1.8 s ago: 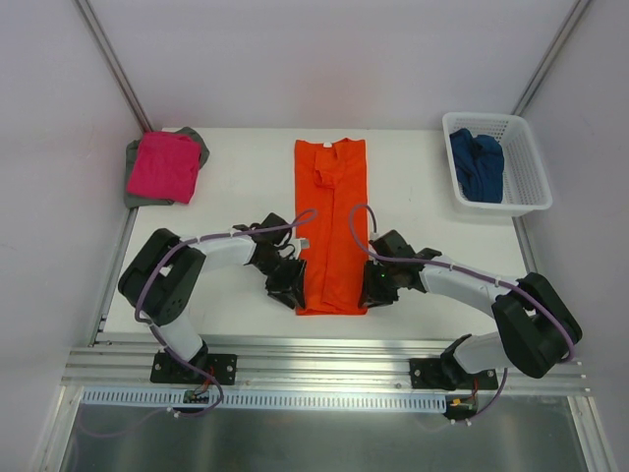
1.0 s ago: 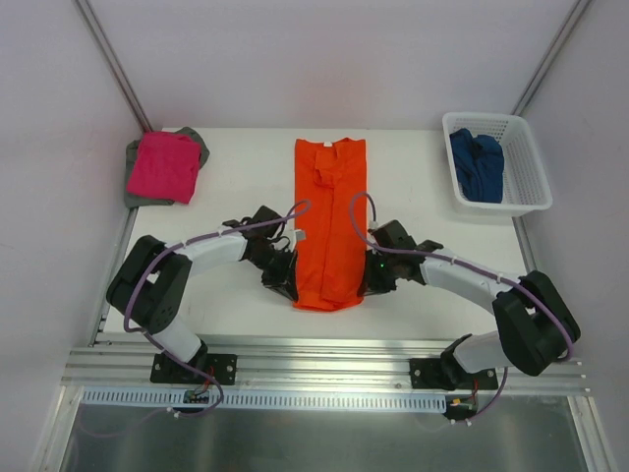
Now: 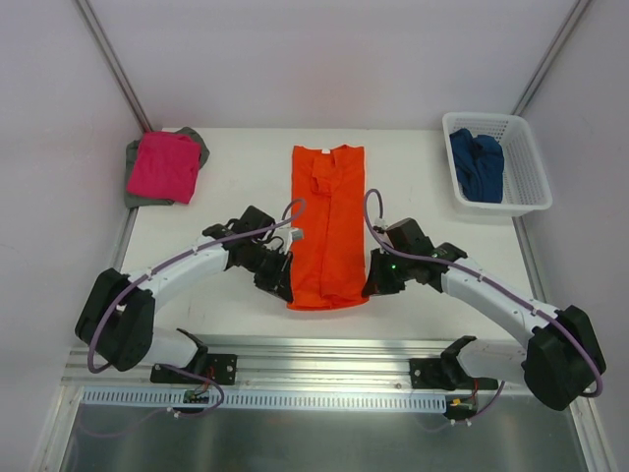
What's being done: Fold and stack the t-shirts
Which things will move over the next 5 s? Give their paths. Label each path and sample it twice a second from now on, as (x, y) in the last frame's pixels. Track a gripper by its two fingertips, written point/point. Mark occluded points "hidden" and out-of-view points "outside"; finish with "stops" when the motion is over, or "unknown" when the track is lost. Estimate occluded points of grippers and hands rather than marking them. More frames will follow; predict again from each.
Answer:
orange t-shirt: (327, 228) (330, 211) (330, 205) (332, 201) (331, 197) stops
robot's left gripper: (292, 299)/(292, 300) (304, 266)/(305, 266) (299, 228)/(299, 228) (305, 221)/(305, 221) (303, 219)/(304, 219) (290, 210)/(315, 210) (280, 201)/(309, 205) (261, 202)/(291, 204) (251, 204)/(281, 202) stops
robot's right gripper: (363, 294)/(363, 294) (361, 257)/(361, 257) (368, 225)/(368, 225) (361, 210)/(361, 210) (360, 212)/(360, 212) (349, 204)/(374, 212) (338, 196)/(364, 202) (318, 222)/(343, 229) (310, 212)/(334, 219) (312, 181)/(337, 187) (315, 196)/(340, 202)

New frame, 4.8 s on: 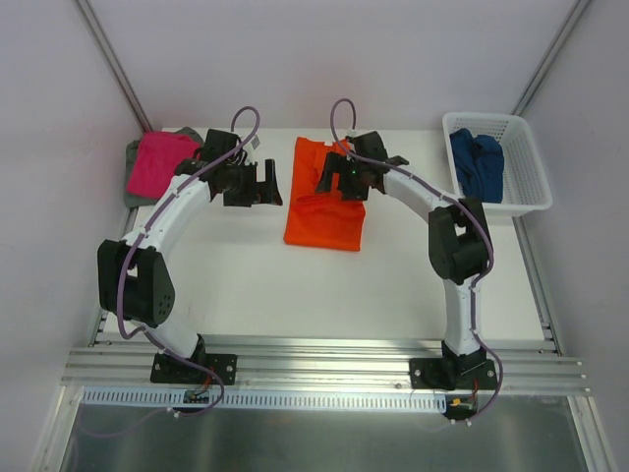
robot's left gripper: (251, 204)/(281, 202) (251, 204)/(281, 202) (253, 204)/(283, 202) (257, 203)/(286, 201) (257, 203)/(286, 201) (257, 203)/(287, 201) (268, 207)/(295, 204) (284, 203)/(310, 199) (285, 227)/(310, 223) (289, 238)/(310, 231) (279, 239)/(300, 231)
robot's right gripper: (316, 192)/(341, 198) (319, 195)/(343, 201) (319, 203)/(344, 209) (320, 201)/(345, 206) (318, 214)/(344, 219) (320, 206)/(345, 211) (321, 199)/(347, 205) (328, 203)/(354, 207) (344, 243)/(370, 250) (343, 247)/(363, 253) (348, 248)/(357, 251)

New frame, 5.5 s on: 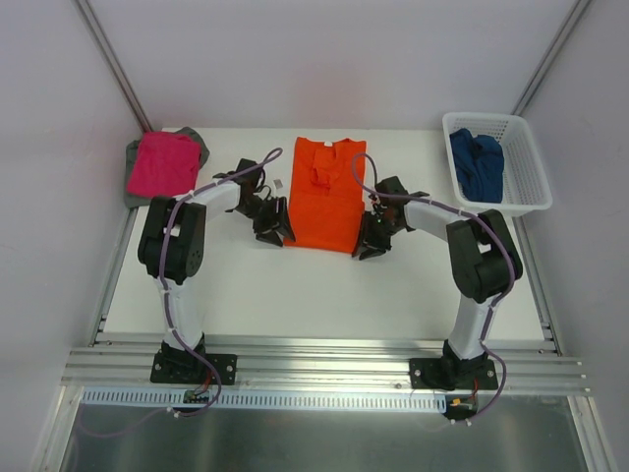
orange t-shirt: (327, 195) (327, 195) (327, 193) (329, 202) (324, 207) (320, 212) (322, 204) (323, 197) (318, 191) stops
robot's left gripper: (284, 244)/(295, 240) (289, 247)/(295, 244) (291, 246)/(293, 245) (289, 254)/(290, 254) (292, 269)/(292, 269) (282, 258)/(283, 258) (285, 204)/(286, 204) (286, 183)/(287, 183) (278, 178)/(279, 178) (254, 174)/(284, 175) (257, 167)/(291, 171)
robot's right gripper: (353, 255)/(359, 257) (356, 254)/(360, 256) (358, 247)/(358, 247) (360, 259)/(360, 259) (365, 271)/(365, 271) (363, 246)/(363, 246) (362, 198)/(362, 198) (350, 171)/(350, 171) (345, 170)/(345, 170) (338, 170)/(361, 175) (309, 166)/(332, 170)

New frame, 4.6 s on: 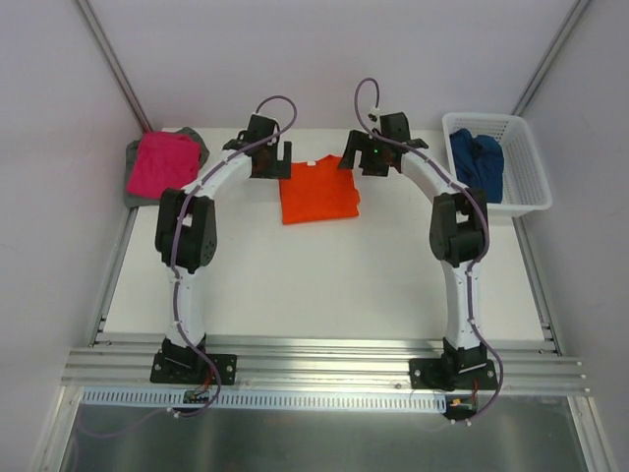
orange t-shirt: (318, 191) (318, 191) (316, 200) (317, 212) (317, 215) (321, 217) (324, 218) (311, 210) (285, 188) (237, 170) (203, 161)
robot's left gripper: (255, 175)/(286, 176) (254, 170)/(288, 173) (242, 177)/(274, 176) (258, 194)/(285, 189) (263, 213)/(287, 202) (282, 204)/(297, 192) (291, 212)/(295, 207) (278, 196)/(279, 195) (255, 173)/(256, 173) (210, 154)/(211, 153) (173, 144)/(174, 144)
robot's right gripper: (339, 167)/(362, 172) (306, 172)/(327, 177) (298, 192)/(319, 199) (299, 210)/(321, 218) (310, 184)/(332, 192) (311, 182)/(334, 189) (312, 182)/(336, 190) (313, 183)/(336, 190) (312, 184)/(335, 190) stops

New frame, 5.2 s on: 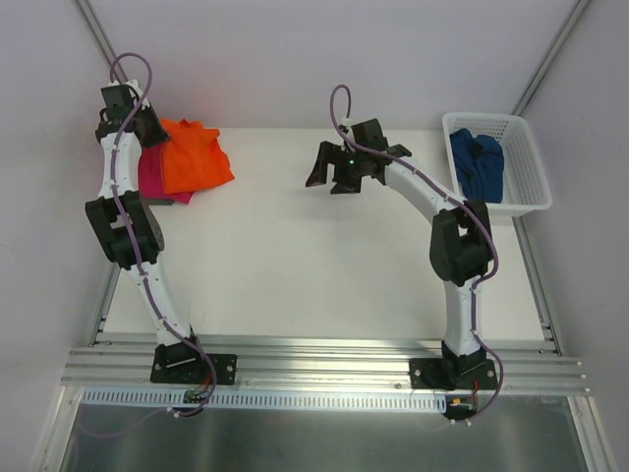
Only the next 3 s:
orange t-shirt: (192, 157) (174, 152) (161, 149) (167, 157) stops
robot's left gripper: (166, 138)/(167, 138) (148, 138)/(149, 137) (120, 126)/(121, 126) (122, 146)/(153, 138) (162, 134)/(195, 129) (160, 141)/(191, 136) (163, 151)/(193, 146)
robot's right gripper: (307, 185)/(331, 192) (307, 189)/(331, 195) (307, 188)/(330, 195) (308, 193)/(332, 200) (310, 195)/(334, 201) (318, 194)/(342, 201) (320, 198)/(344, 205)

